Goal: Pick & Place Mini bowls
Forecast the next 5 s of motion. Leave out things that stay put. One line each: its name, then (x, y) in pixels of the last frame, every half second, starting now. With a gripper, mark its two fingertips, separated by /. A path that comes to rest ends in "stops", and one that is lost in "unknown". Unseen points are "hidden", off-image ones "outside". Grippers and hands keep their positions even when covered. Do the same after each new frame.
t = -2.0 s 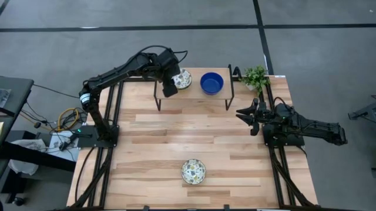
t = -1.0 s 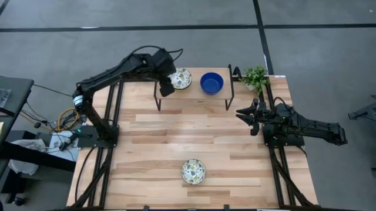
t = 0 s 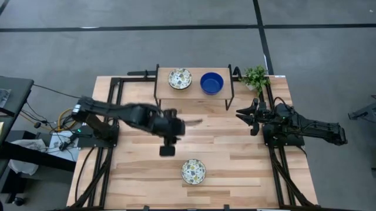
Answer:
white patterned mini bowl: (193, 171) (193, 171) (193, 171) (193, 171) (193, 171) (193, 171) (195, 170) (195, 167) (194, 157) (194, 142) (189, 115)
robot's left gripper: (180, 133)/(180, 138) (181, 159)/(179, 164) (181, 173)/(179, 178) (186, 177)/(184, 181) (186, 178)/(184, 182) (187, 178)/(184, 182) (188, 176)/(186, 179) (188, 177)/(188, 178) (187, 176)/(187, 177) (191, 163)/(191, 163) (190, 129)/(190, 129)

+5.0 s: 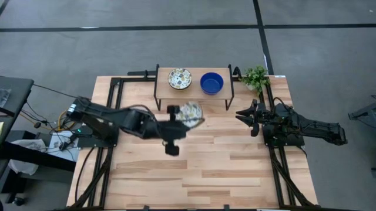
white patterned mini bowl: (189, 115) (184, 89) (180, 72) (178, 69) (179, 71) (180, 74) stops
robot's left gripper: (190, 129)/(190, 129) (183, 101)/(183, 102) (177, 83)/(177, 83) (172, 80)/(172, 80) (174, 80)/(173, 80) (175, 83)/(175, 83) stops

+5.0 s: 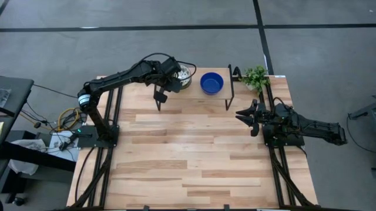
robot's left gripper: (175, 85)/(175, 86) (176, 85)/(175, 86) (176, 85)/(176, 87) (177, 85)/(176, 87) (176, 81)/(174, 85) (177, 78)/(175, 83) (177, 78)/(176, 83) (175, 80)/(173, 85) (175, 71)/(174, 76) (182, 77)/(181, 82) (183, 78)/(182, 83)

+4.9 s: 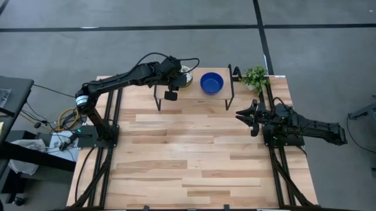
robot's left gripper: (183, 78)/(182, 83) (183, 78)/(182, 83) (183, 79)/(183, 84) (184, 80)/(183, 85) (184, 82)/(184, 87) (184, 86)/(183, 91) (183, 85)/(182, 90) (183, 86)/(182, 91) (157, 95)/(158, 100) (144, 105)/(145, 109) (143, 112)/(144, 116)

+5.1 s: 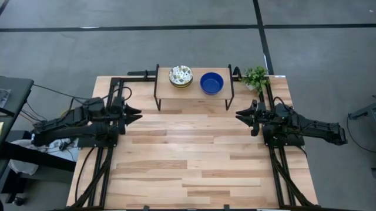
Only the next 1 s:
robot's left gripper: (143, 112)/(143, 116) (146, 117)/(147, 121) (149, 119)/(150, 122)

